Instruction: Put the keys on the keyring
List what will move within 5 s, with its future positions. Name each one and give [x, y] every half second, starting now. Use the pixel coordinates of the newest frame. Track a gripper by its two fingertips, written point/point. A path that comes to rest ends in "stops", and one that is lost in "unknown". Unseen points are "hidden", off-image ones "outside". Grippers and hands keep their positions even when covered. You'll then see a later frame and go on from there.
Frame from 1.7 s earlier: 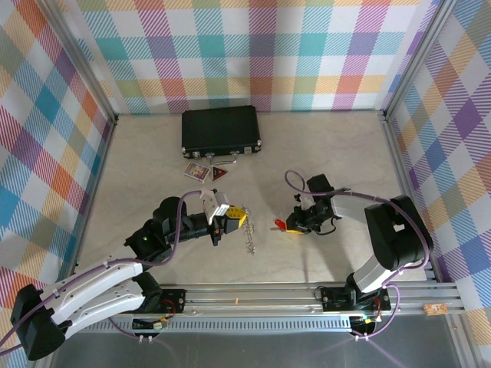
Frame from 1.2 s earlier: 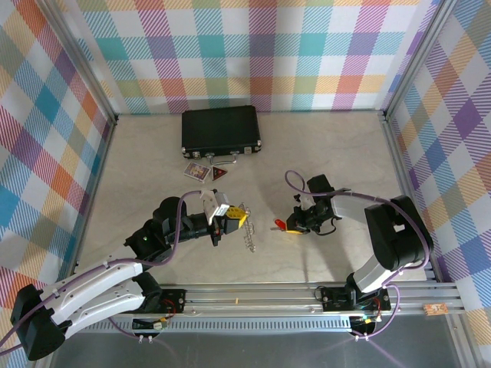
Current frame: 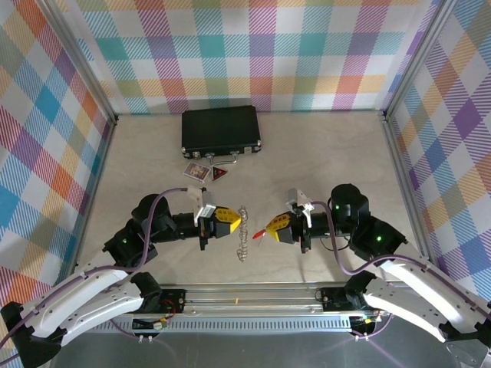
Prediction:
robot's right gripper: [267, 230]/[267, 230] [263, 228]/[263, 228] [262, 225]/[262, 225] [260, 222]/[260, 222] stops

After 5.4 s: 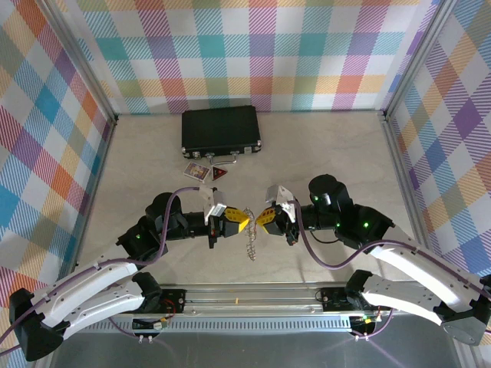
robot's right gripper: [258, 222]/[258, 222] [256, 222]/[256, 222] [255, 222]/[255, 222] [256, 225]/[256, 225] [256, 226]/[256, 226] [256, 226]/[256, 226] [257, 228]/[258, 223] [266, 217]/[270, 206] [260, 227]/[261, 219] [257, 222]/[257, 220] [255, 225]/[255, 222]

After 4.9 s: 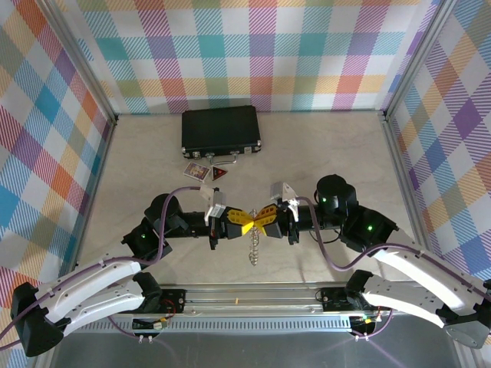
key with red tag: [255, 232] [257, 233] [257, 238] [257, 236] [256, 233] [257, 233] [256, 232] [258, 232] [258, 232] [265, 236] [265, 233]
robot's right gripper: [255, 224]/[255, 222] [256, 226]/[256, 226] [257, 232]/[257, 232] [256, 233]/[256, 229] [258, 231]/[258, 221] [257, 223]/[257, 221] [257, 228]/[257, 220] [256, 227]/[257, 215] [255, 223]/[255, 223] [259, 227]/[259, 227] [262, 225]/[262, 225]

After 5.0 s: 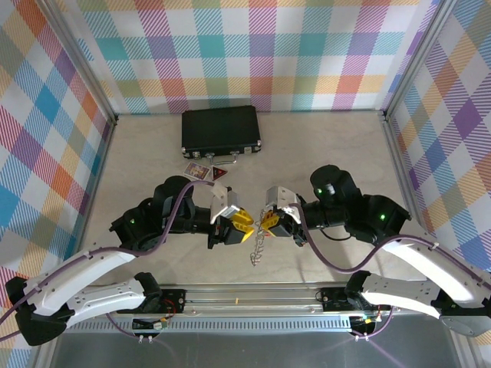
robot's left gripper: [253, 223]/[253, 231] [257, 221]/[257, 226] [257, 224]/[257, 225] [256, 223]/[256, 223] [255, 218]/[255, 218] [256, 217]/[256, 218] [256, 220]/[256, 220] stops
robot's right gripper: [262, 225]/[262, 225] [260, 227]/[260, 227] [260, 227]/[260, 226] [261, 228]/[262, 215] [259, 224]/[260, 216] [258, 225]/[258, 218] [259, 222]/[259, 222] stops

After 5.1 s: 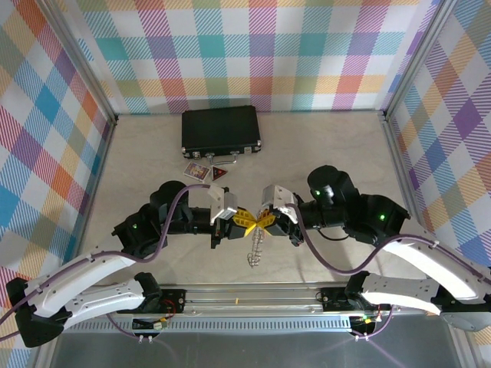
robot's left gripper: [256, 223]/[256, 225] [256, 227]/[257, 228] [258, 226]/[258, 226] [258, 222]/[258, 223] [258, 222]/[258, 223] [258, 223]/[258, 224] [255, 217]/[255, 221] [253, 222]/[253, 230] [252, 225]/[253, 231] [249, 228]/[249, 236] [255, 227]/[255, 234]

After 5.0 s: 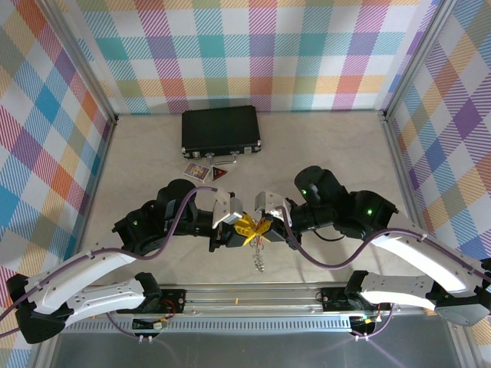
robot's left gripper: [255, 227]/[255, 235] [255, 230]/[255, 230] [256, 227]/[256, 228] [256, 224]/[256, 225] [255, 224]/[255, 227] [254, 226]/[254, 227] [258, 224]/[258, 224] [259, 223]/[259, 223] [254, 216]/[255, 222] [254, 220]/[255, 228] [255, 225]/[255, 226]

